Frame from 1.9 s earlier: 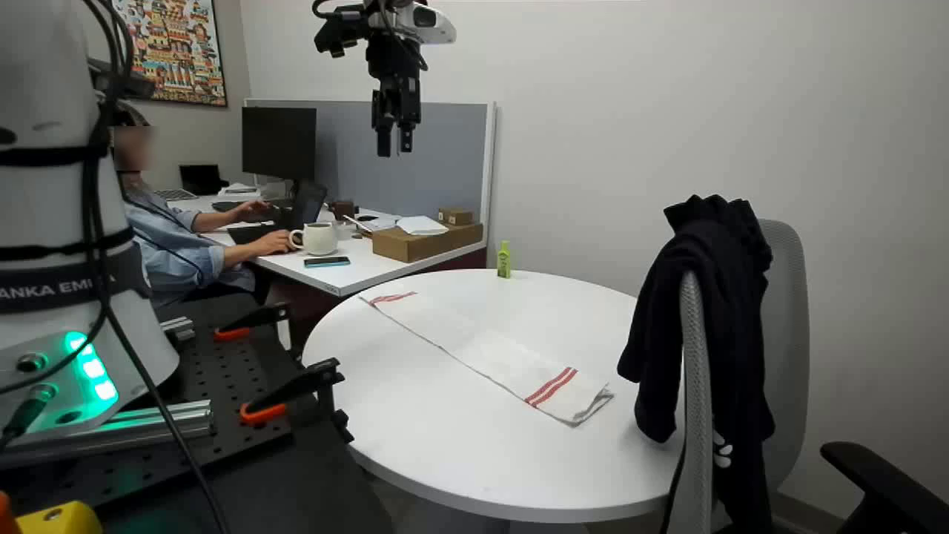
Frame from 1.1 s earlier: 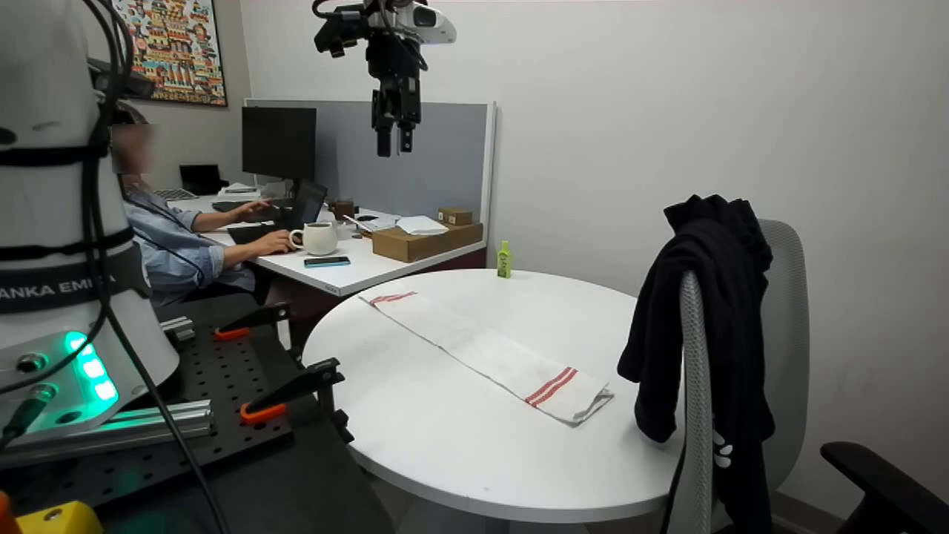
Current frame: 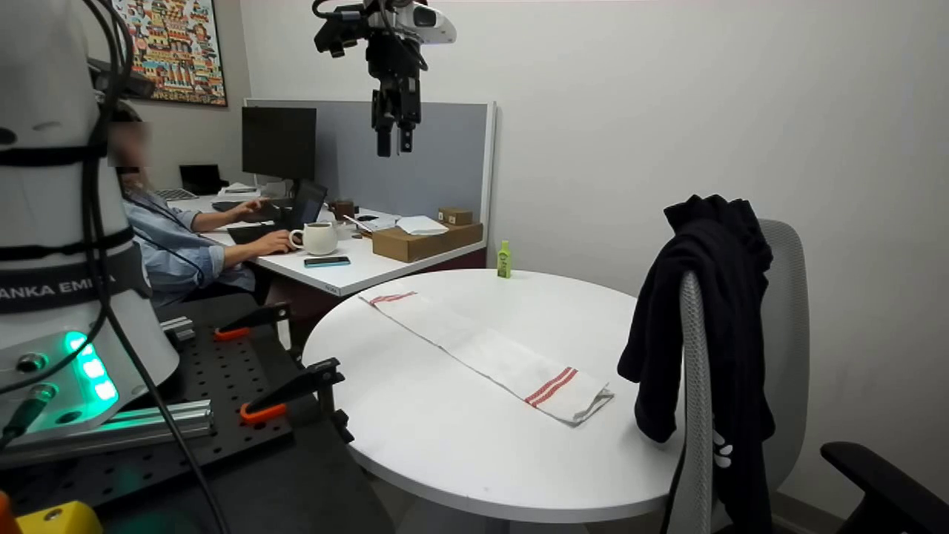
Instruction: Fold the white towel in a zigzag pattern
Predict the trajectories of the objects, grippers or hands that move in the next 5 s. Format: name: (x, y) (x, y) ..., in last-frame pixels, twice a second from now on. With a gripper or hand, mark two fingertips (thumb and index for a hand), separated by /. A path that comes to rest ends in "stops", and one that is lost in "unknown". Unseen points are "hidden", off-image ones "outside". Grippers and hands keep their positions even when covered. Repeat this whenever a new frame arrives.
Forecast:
human hand on the left: (257, 211)/(268, 203) (255, 211)/(267, 203) (252, 211)/(262, 203) (251, 214)/(261, 209) (249, 214)/(259, 209) (242, 210)/(251, 204) (142, 153)/(125, 132) (148, 155)/(130, 134) (165, 167)/(153, 149) (164, 173)/(157, 157) (219, 202)/(223, 192)
gripper: (407, 157)/(387, 158) (407, 157)/(387, 158) (407, 157)/(387, 158) (407, 157)/(387, 158) (407, 157)/(387, 158) (407, 157)/(387, 158) (407, 157)/(387, 158) (407, 157)/(387, 158) (423, 156)/(402, 160) (506, 128)/(483, 135) (541, 144)/(521, 146)

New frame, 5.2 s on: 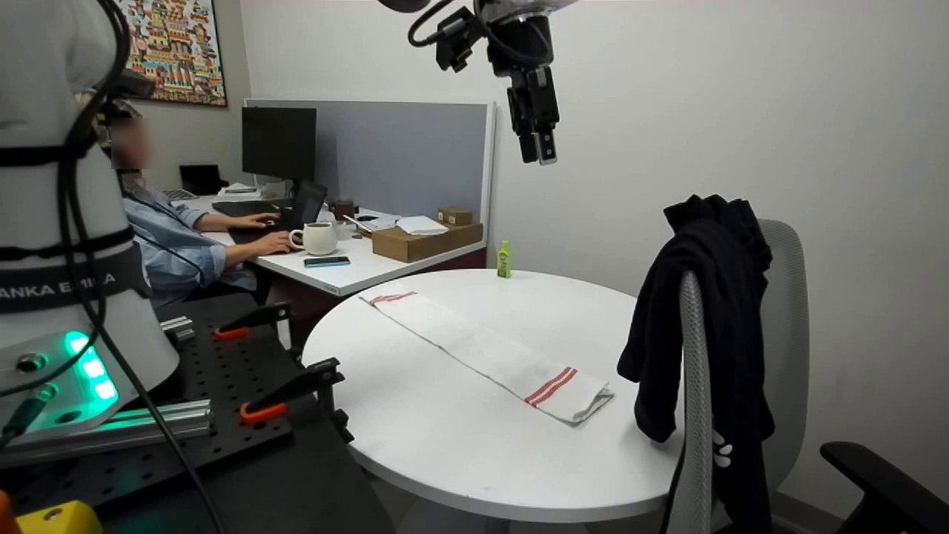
gripper: (551, 165)/(533, 163) (560, 248)/(544, 235) (591, 284)/(574, 267) (592, 328)/(583, 306) (559, 383)/(555, 357) (559, 408)/(555, 379) (576, 419)/(570, 388) (576, 450)/(572, 422) (582, 451)/(579, 435) (592, 431)/(584, 398) (584, 403)/(573, 373)

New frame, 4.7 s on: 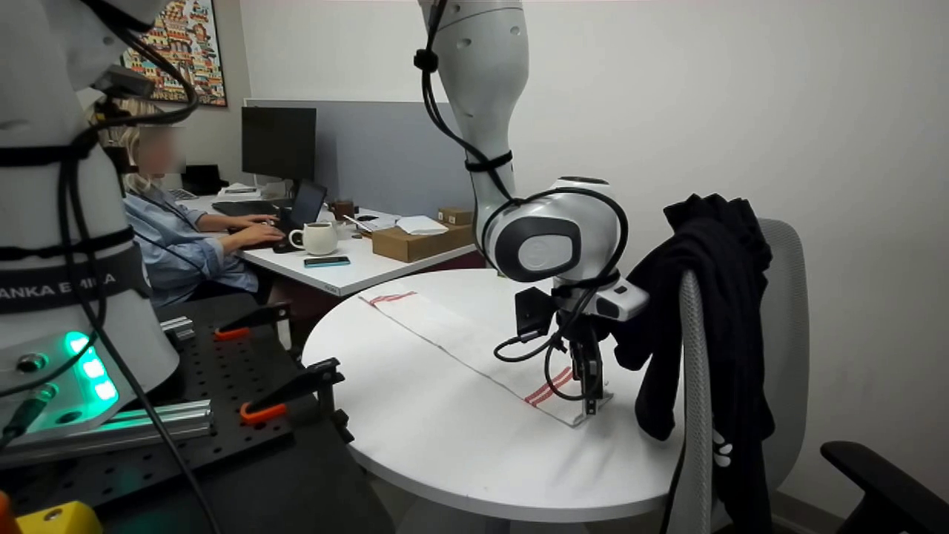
white towel with red stripes: (485, 352) (485, 352) (485, 352) (488, 355) (491, 359) (494, 354) (497, 327) (508, 280) (523, 236) (535, 232) (511, 234)
human hand on the left: (262, 224)/(277, 220) (262, 225)/(277, 221) (262, 225)/(277, 223) (262, 225)/(277, 223) (262, 225)/(277, 223) (262, 225)/(277, 223) (262, 225)/(277, 223) (262, 225)/(277, 223) (260, 224)/(273, 221) (248, 218)/(259, 214) (247, 218)/(257, 214)
gripper: (590, 412)/(579, 380) (581, 405)/(569, 375) (576, 415)/(566, 384) (582, 438)/(575, 405) (587, 442)/(584, 427) (591, 421)/(590, 417) (581, 313)/(579, 310) (571, 203)/(568, 202) (577, 120)/(574, 120) (563, 111)/(559, 111) (521, 106)/(518, 106)

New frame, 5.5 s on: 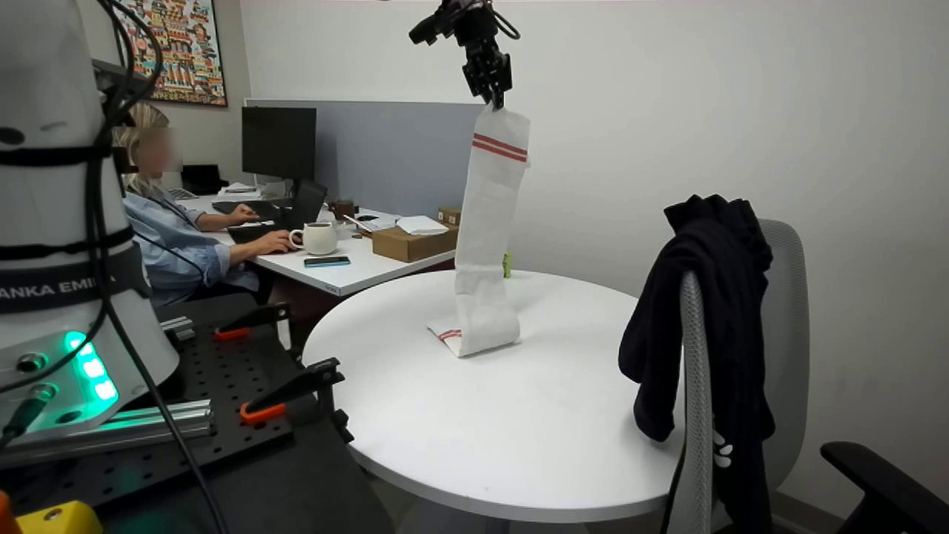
white towel with red stripes: (486, 236) (476, 243) (466, 250) (460, 260) (461, 275) (463, 283) (469, 276) (476, 270) (485, 270) stops
gripper: (500, 113)/(497, 113) (479, 141)/(476, 141) (466, 136)/(463, 136) (464, 152)/(461, 152) (473, 187)/(470, 187) (480, 210)/(477, 209) (497, 196)/(495, 196) (503, 189)/(500, 189) (513, 193)/(510, 194) (511, 198)/(507, 200) (517, 192)/(513, 194)

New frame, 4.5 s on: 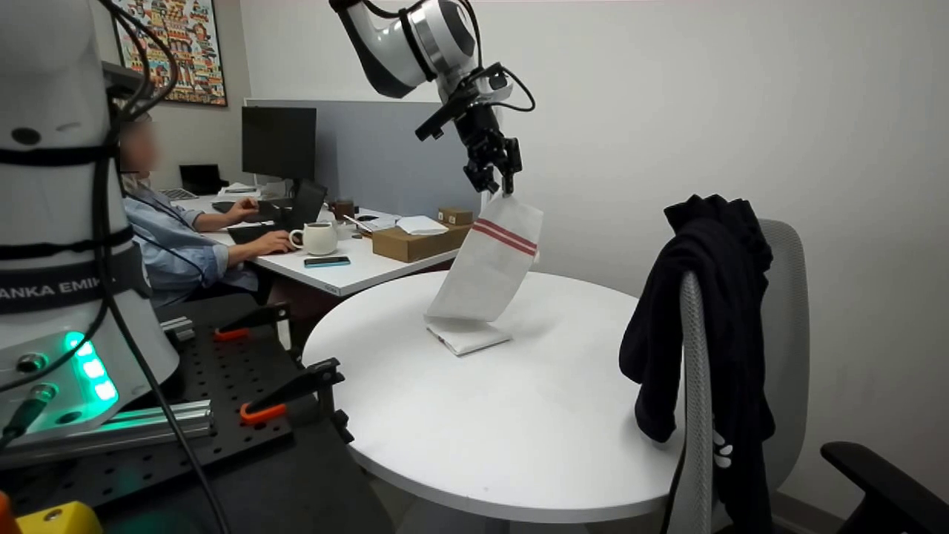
white towel with red stripes: (483, 273) (483, 273) (481, 273) (478, 273) (477, 282) (476, 294) (473, 304) (469, 310) (466, 313) (463, 307) (462, 303)
gripper: (511, 198)/(507, 200) (518, 190)/(514, 193) (524, 177)/(520, 180) (504, 180)/(500, 182) (503, 190)/(499, 193) (496, 217)/(492, 219) (484, 240)/(479, 241) (468, 254)/(463, 255) (457, 262)/(453, 262) (450, 252)/(447, 251) (450, 244)/(448, 243)

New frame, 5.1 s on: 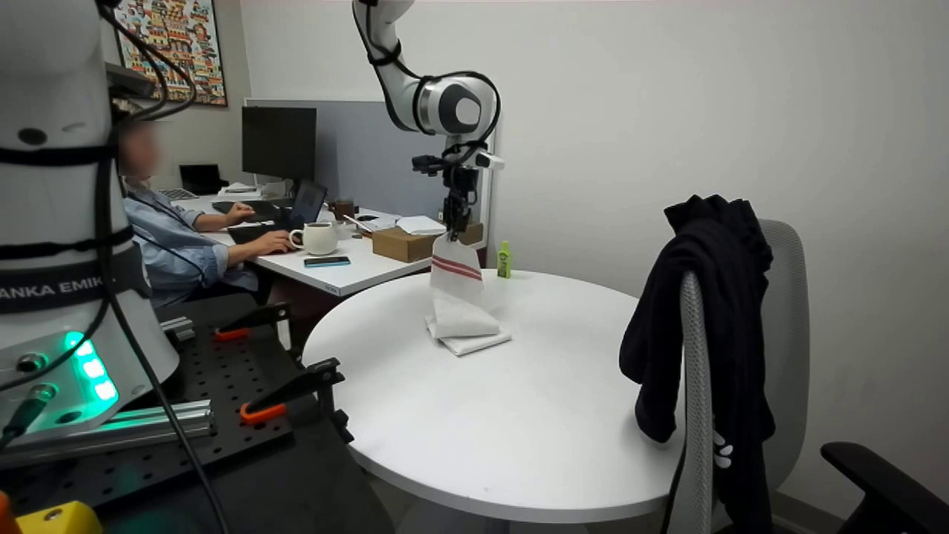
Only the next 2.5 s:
white towel with red stripes: (461, 303) (460, 311) (460, 317) (463, 322) (464, 328) (464, 337)
gripper: (453, 244)/(451, 243) (448, 264)/(448, 262) (469, 281)/(468, 279) (468, 300)/(468, 298) (477, 308)/(476, 307) (471, 309)/(462, 304)

